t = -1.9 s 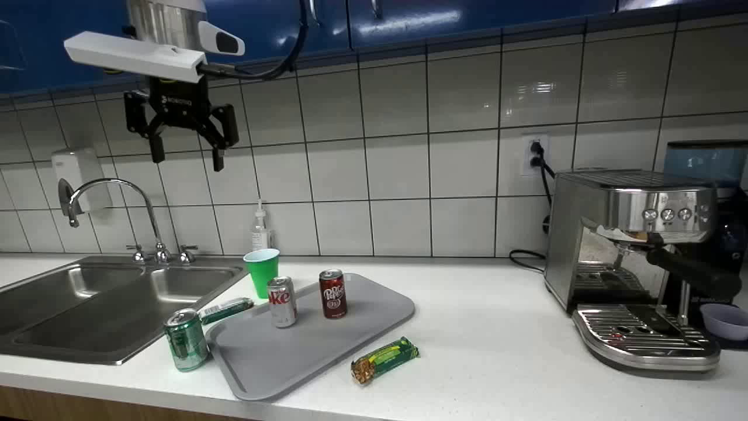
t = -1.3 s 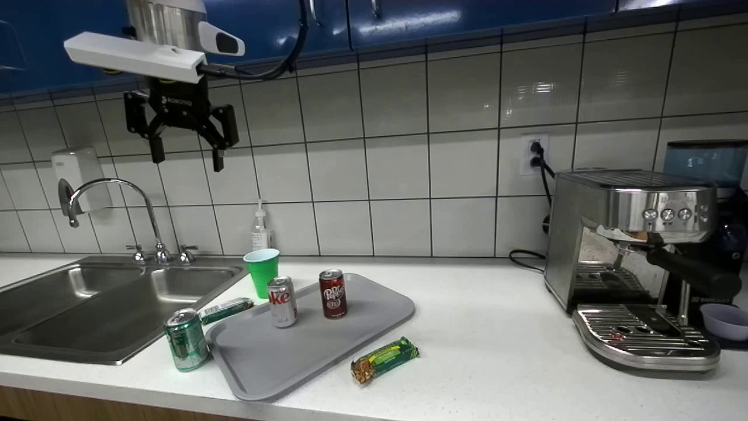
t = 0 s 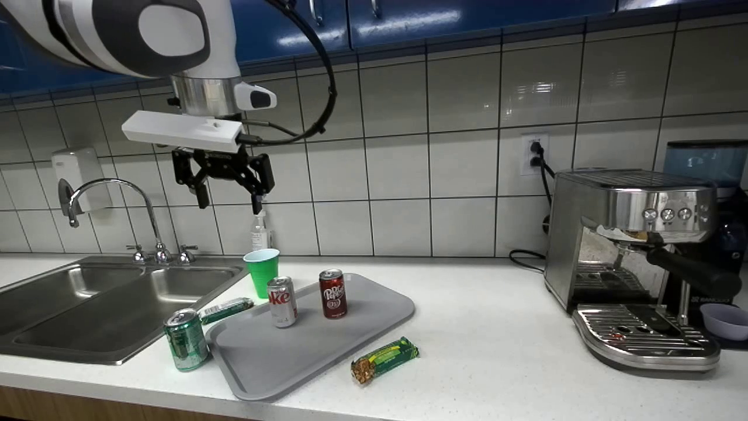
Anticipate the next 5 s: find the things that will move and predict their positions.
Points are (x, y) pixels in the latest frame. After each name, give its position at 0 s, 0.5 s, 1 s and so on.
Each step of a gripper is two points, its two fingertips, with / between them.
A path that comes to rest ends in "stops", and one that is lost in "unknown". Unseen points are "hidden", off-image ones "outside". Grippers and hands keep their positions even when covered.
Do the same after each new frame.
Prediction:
silver Diet Coke can: (282, 302) (282, 302) (282, 302) (282, 302) (282, 302) (282, 302) (282, 302) (282, 302) (282, 301) (277, 293) (272, 284)
gripper: (257, 211)/(207, 207) (270, 231)/(223, 229) (278, 252)/(232, 251) (278, 269)/(234, 268) (285, 281)/(243, 281) (292, 286)/(252, 287) (299, 287)/(260, 289) (300, 288)/(264, 291) (295, 289)/(270, 292) (289, 283)/(265, 285) (286, 271)/(261, 273)

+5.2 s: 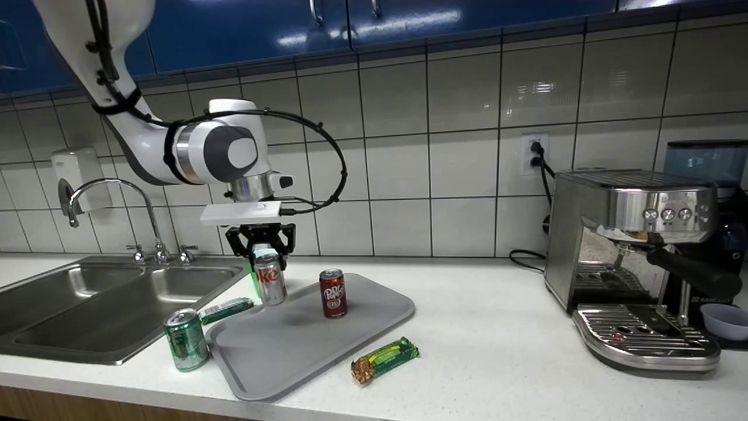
silver Diet Coke can: (270, 281) (267, 277) (280, 282) (308, 281) (337, 280) (374, 279) (408, 281) (440, 286) (443, 297) (445, 308) (446, 316)
gripper: (283, 268)/(257, 271) (281, 265)/(254, 267) (294, 267)/(266, 269) (320, 268)/(292, 269) (351, 267)/(324, 267) (387, 266)/(361, 263) (422, 268)/(395, 264) (456, 275)/(428, 270) (465, 288)/(439, 282) (461, 300)/(436, 293) (460, 308)/(436, 300)

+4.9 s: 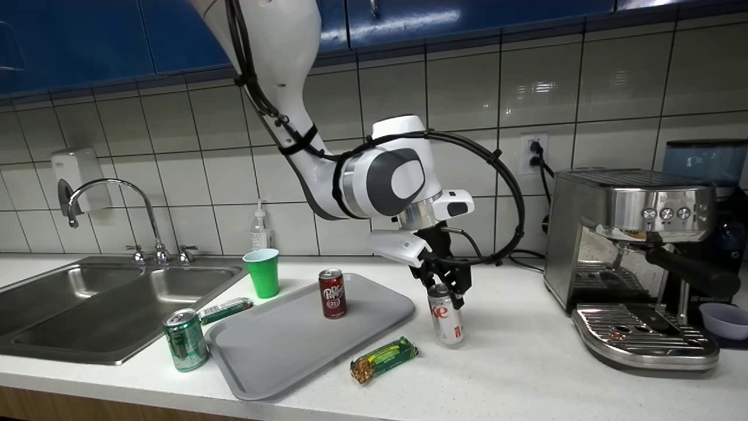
gripper: (459, 306)/(435, 299) (463, 308)/(433, 298) (466, 293)/(430, 283) (447, 273)/(413, 264) (418, 261)/(385, 253) (383, 259)/(351, 252) (357, 261)/(326, 255) (347, 269)/(316, 263) (346, 280)/(315, 273) (347, 284)/(316, 277) (343, 286)/(322, 282)

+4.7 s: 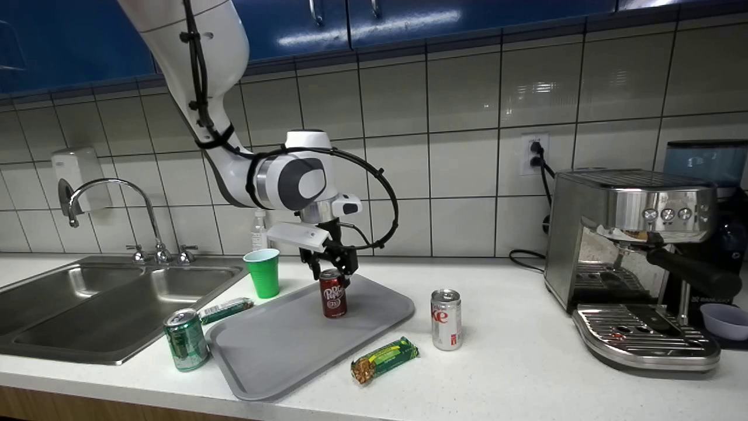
dark red Dr Pepper can: (333, 294) (332, 292) (340, 281) (349, 269) (362, 259) (389, 259) (407, 261) (423, 267) (435, 275) (441, 281) (443, 286)
gripper: (346, 285)/(318, 279) (343, 286)/(323, 281) (344, 279)/(323, 274) (351, 261)/(330, 257) (373, 252)/(352, 248) (400, 251)/(379, 246) (419, 253)/(396, 248) (436, 261)/(414, 255) (448, 268)/(425, 263) (454, 275)/(431, 269) (455, 281)/(432, 275)

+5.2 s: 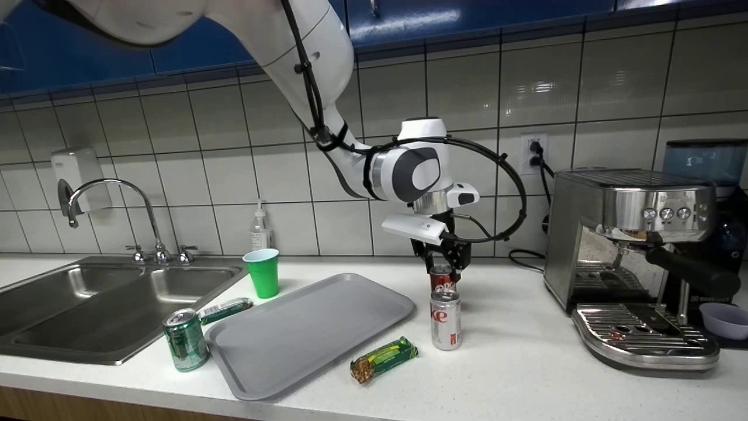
gripper: (457, 281)/(432, 274) (465, 270)/(432, 262) (466, 258)/(433, 251) (460, 254)/(427, 246) (446, 253)/(412, 245) (431, 258)/(397, 249) (416, 277)/(381, 266) (409, 302)/(374, 290) (404, 327)/(369, 312) (408, 348)/(373, 330) (409, 366)/(374, 345)

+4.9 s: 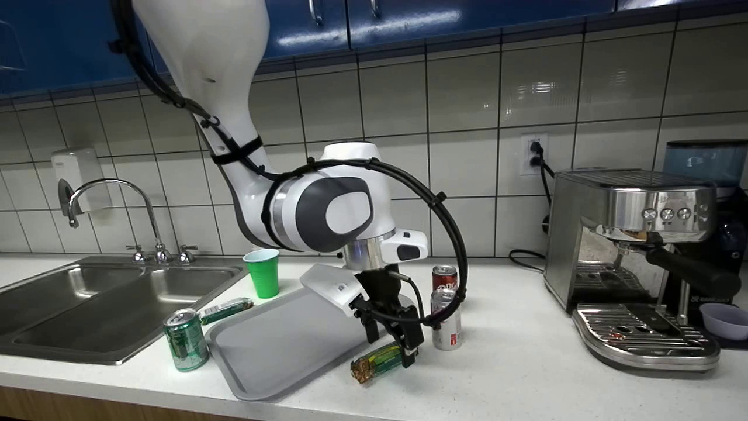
green granola bar: (385, 360) (385, 360) (385, 360) (385, 360) (385, 360) (385, 360) (385, 360) (388, 364) (387, 361) (383, 345) (376, 330)
gripper: (409, 363)/(374, 343) (407, 375)/(372, 355) (410, 371)/(376, 352) (415, 367)/(381, 349) (414, 365)/(380, 347) (414, 365)/(380, 348) (412, 365)/(381, 349) (403, 365)/(390, 358) (403, 364)/(389, 357) (397, 346)/(384, 340) (391, 329)/(378, 324)

